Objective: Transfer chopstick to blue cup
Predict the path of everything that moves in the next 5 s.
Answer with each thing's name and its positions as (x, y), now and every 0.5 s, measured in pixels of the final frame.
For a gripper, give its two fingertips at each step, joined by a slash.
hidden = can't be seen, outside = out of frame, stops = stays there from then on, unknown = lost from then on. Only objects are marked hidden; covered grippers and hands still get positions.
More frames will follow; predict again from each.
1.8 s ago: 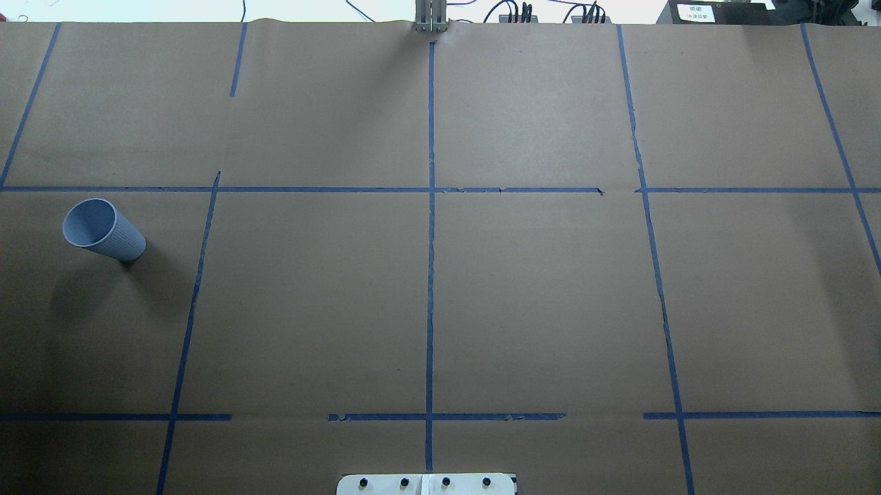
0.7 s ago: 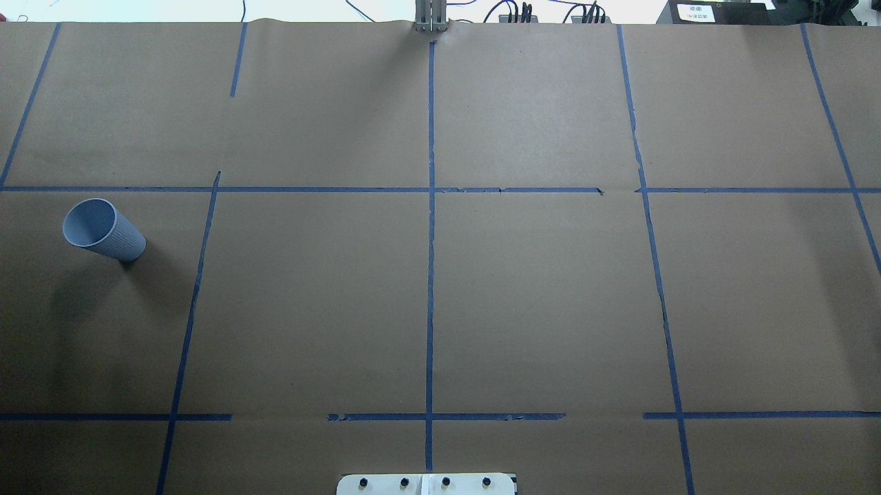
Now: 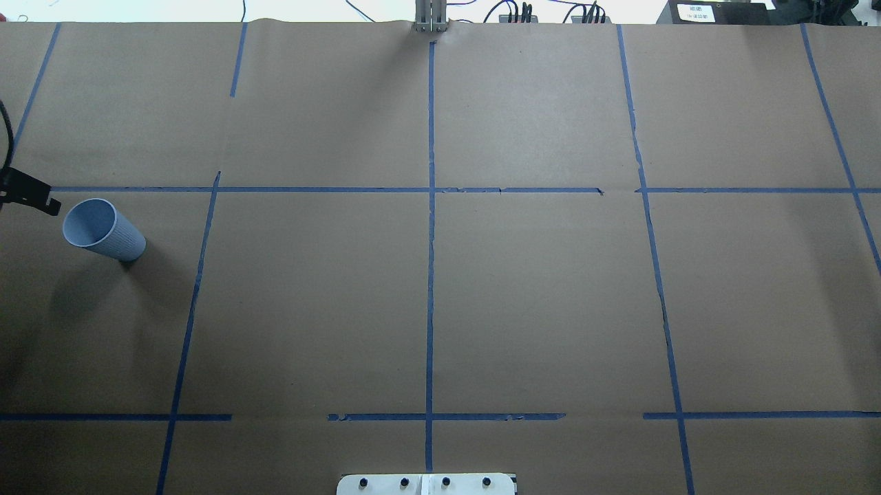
blue cup: (105, 230) (105, 230) (105, 229) (137, 202) (168, 174) (230, 161) (366, 199) (413, 225) (410, 231) stops
robot's left gripper: outside/(53, 210) (32, 218)/(84, 218) (52, 225)/(102, 226) (73, 231)/(94, 231) (97, 212)/(99, 212) (202, 159)/(205, 159) (357, 207)/(360, 207) (391, 229)/(394, 228) (384, 234)/(406, 231) (341, 192)/(395, 182) (261, 135)/(321, 126)

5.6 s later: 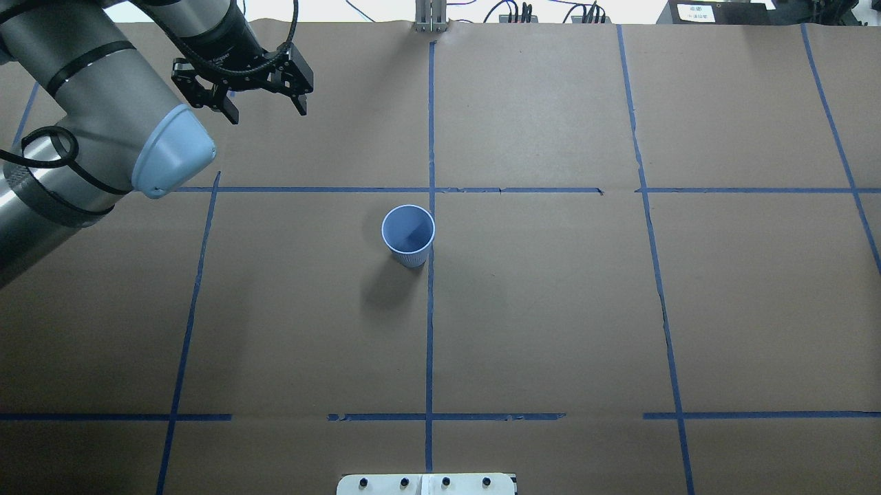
robot's left gripper: (239, 118)/(301, 110) (239, 116)/(301, 107) (240, 115)/(302, 106) (239, 116)/(301, 107) (237, 117)/(299, 108) (237, 117)/(299, 108) (240, 119)/(301, 110) (241, 120)/(302, 111) (241, 120)/(303, 111) (237, 123)/(299, 115) (204, 132)/(267, 124)

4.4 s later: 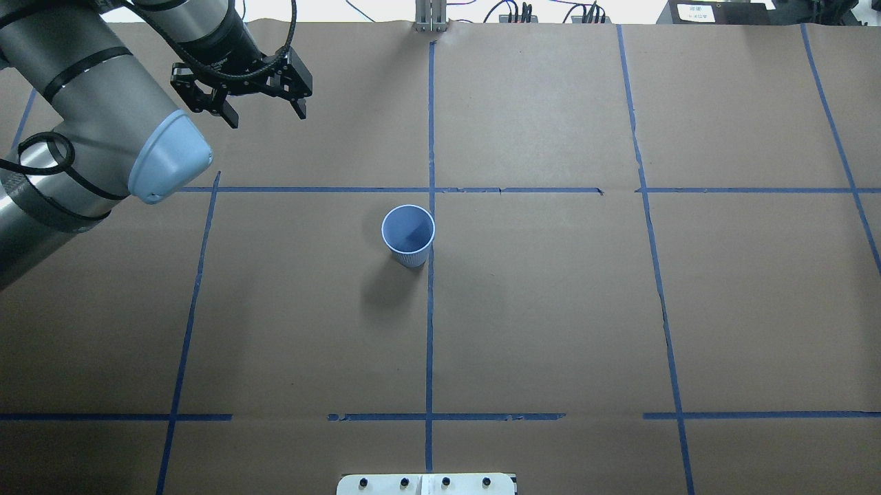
pink chopstick: hidden hidden hidden (808, 72) (648, 77) (518, 89) (450, 109) (417, 146) (404, 186) (403, 196) (405, 198)
robot's left gripper: (239, 122)/(301, 113) (222, 132)/(283, 123) (118, 111)/(181, 113) outside/(58, 104) outside outside outside outside stops
robot's right gripper: outside outside outside outside outside (516, 21)/(524, 21) (441, 53)/(449, 54) (411, 100)/(418, 100) (395, 132)/(401, 132) (370, 134)/(415, 134) (432, 117)/(503, 118)

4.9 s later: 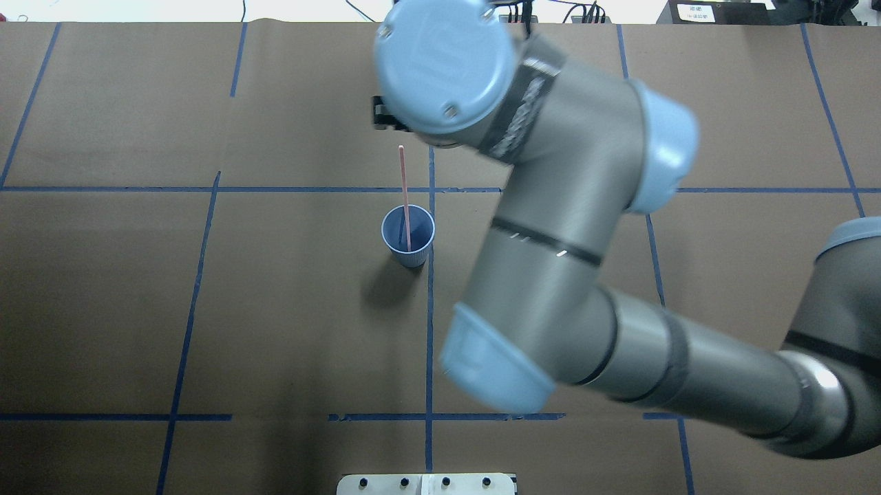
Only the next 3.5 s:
robot's right gripper: (409, 121)/(480, 122) (614, 96)/(688, 89) (798, 121)/(862, 109) outside outside outside outside outside

